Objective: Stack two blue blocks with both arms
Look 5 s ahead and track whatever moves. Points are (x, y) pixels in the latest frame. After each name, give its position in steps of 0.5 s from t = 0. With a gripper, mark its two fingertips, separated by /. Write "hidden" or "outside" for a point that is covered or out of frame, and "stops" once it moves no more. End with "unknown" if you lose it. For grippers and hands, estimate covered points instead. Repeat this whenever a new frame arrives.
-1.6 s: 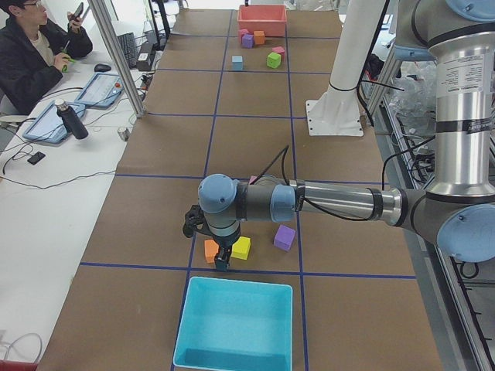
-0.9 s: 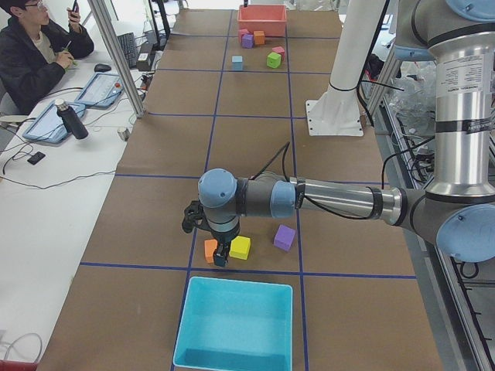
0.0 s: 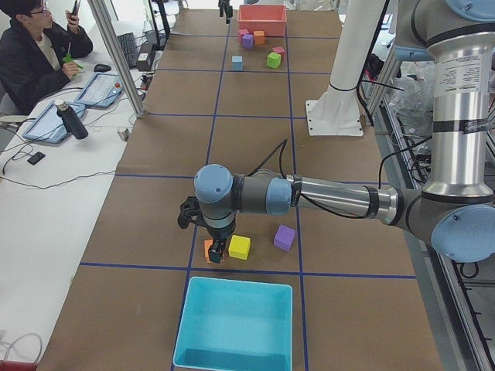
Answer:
light blue block: (237, 63) (237, 63) (237, 63) (237, 63) (237, 63) (237, 64) (234, 71) (235, 80) (240, 93) (245, 105) (247, 111)
robot's right gripper: (227, 33)/(222, 26) (231, 52)/(230, 45) (235, 61)/(235, 53) (237, 65)/(236, 57) (238, 68)/(237, 59) (237, 68)/(236, 63) (231, 76)/(230, 70) (236, 96)/(237, 90) (245, 113)/(246, 105) (247, 116)/(248, 108) (246, 117)/(247, 109)

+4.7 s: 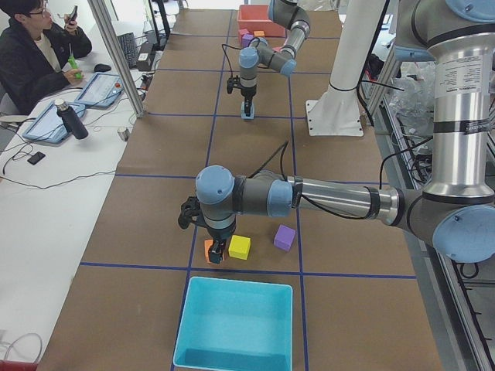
robot's left gripper: (219, 258)/(229, 232) (219, 258)/(229, 231) (217, 255)/(227, 229) (184, 230)/(200, 207) (168, 205)/(182, 183) (179, 189)/(194, 171) (195, 184)/(211, 168) (214, 187)/(229, 173) (220, 193)/(235, 179) (225, 195)/(239, 181) (229, 196)/(243, 182)
robot's right gripper: (247, 116)/(248, 109) (246, 117)/(247, 109) (234, 106)/(235, 95) (210, 69)/(211, 59) (203, 41)/(203, 33) (215, 18)/(213, 11) (234, 7)/outside (238, 6)/outside stops

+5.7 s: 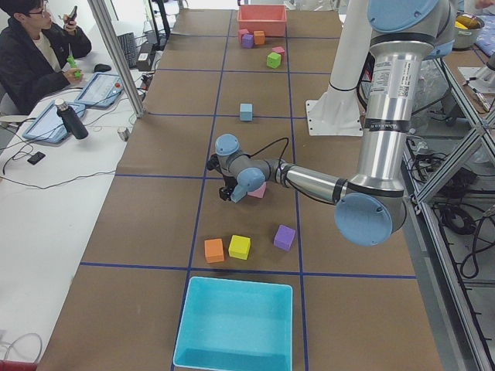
light blue block: (236, 191) (236, 191) (229, 174) (219, 147) (226, 123) (238, 99) (244, 96) (246, 98) stops
robot's left gripper: (229, 200)/(243, 186) (230, 200)/(242, 188) (228, 194)/(237, 185) (216, 159)/(224, 151) (218, 123)/(223, 114) (239, 103)/(241, 95) (248, 106)/(249, 99) (248, 106)/(249, 99) (248, 108)/(249, 101) (247, 109)/(248, 100) (242, 108)/(245, 97)

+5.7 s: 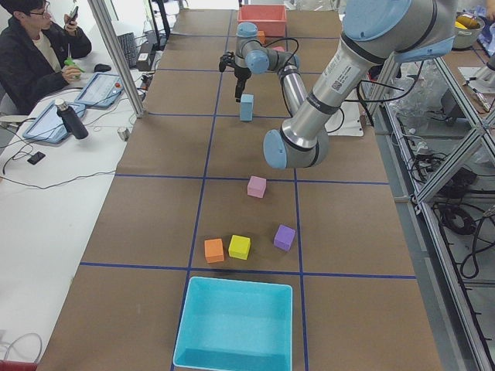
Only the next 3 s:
robot's left gripper: (238, 103)/(242, 91) (222, 119)/(230, 107) (209, 175)/(217, 156) (223, 258)/(228, 232) (232, 271)/(236, 244) stops

